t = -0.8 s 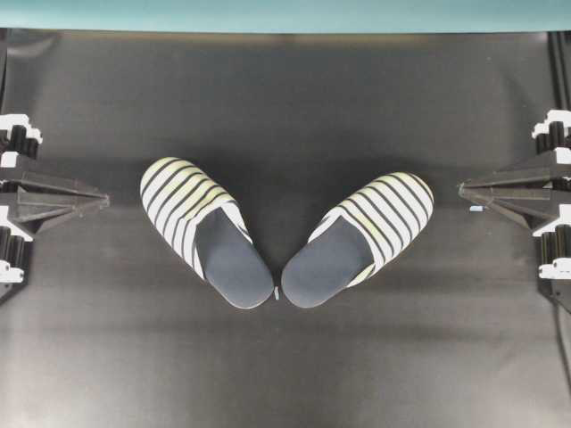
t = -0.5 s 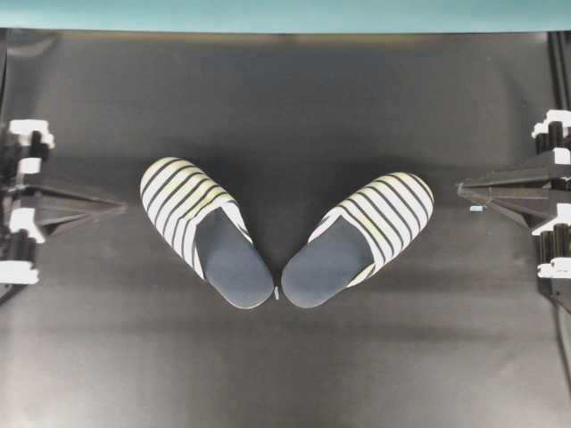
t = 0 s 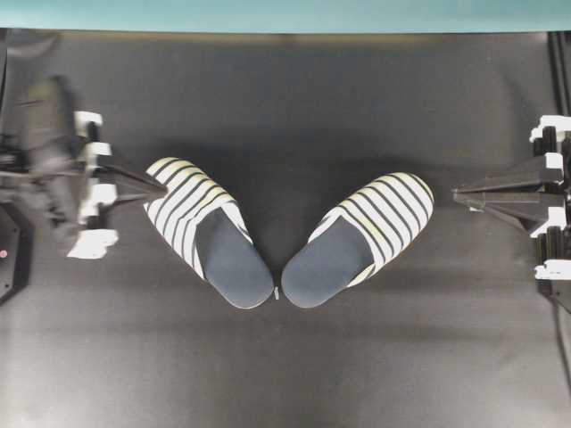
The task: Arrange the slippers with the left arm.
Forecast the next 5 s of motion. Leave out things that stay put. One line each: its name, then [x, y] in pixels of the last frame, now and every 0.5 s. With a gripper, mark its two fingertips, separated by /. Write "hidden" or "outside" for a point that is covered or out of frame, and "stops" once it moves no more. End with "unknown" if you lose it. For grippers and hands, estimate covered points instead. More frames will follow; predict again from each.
striped slipper: [205, 232] [205, 232] [205, 232] [205, 231] [238, 218] [240, 220] [242, 222] stops
robot's left gripper: [160, 179]/[161, 185] [181, 165]/[201, 202] [196, 178]/[223, 222] [194, 187]/[208, 211] [235, 180]/[236, 186] [248, 177]/[249, 182] [249, 190]/[250, 196] [253, 183]/[254, 189] [253, 189]/[254, 194] [250, 179]/[257, 207] [290, 162]/[289, 219]
robot's right gripper: [462, 200]/[461, 191] [462, 200]/[461, 191] [467, 201]/[466, 192] [471, 200]/[470, 191] stops

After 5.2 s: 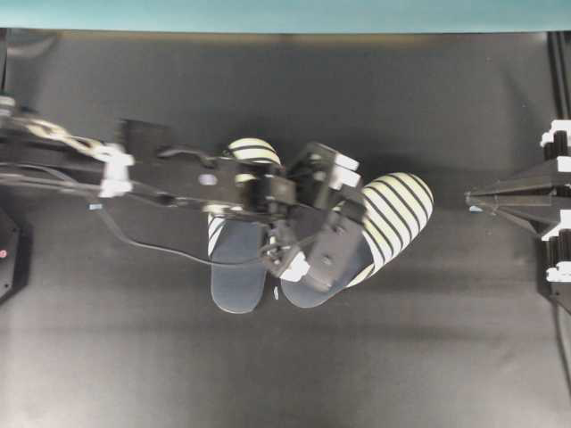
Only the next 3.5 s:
striped slipper: [360, 239] [360, 239] [350, 226] [335, 205] [326, 197] [319, 209] [315, 216] [317, 223]
robot's left gripper: [359, 185]/[337, 242] [389, 206]/[361, 251] [382, 222]/[380, 227] [364, 164]/[364, 171] [334, 165]/[335, 171] [325, 178]/[327, 184] [322, 185]/[323, 191] [317, 168]/[327, 221]

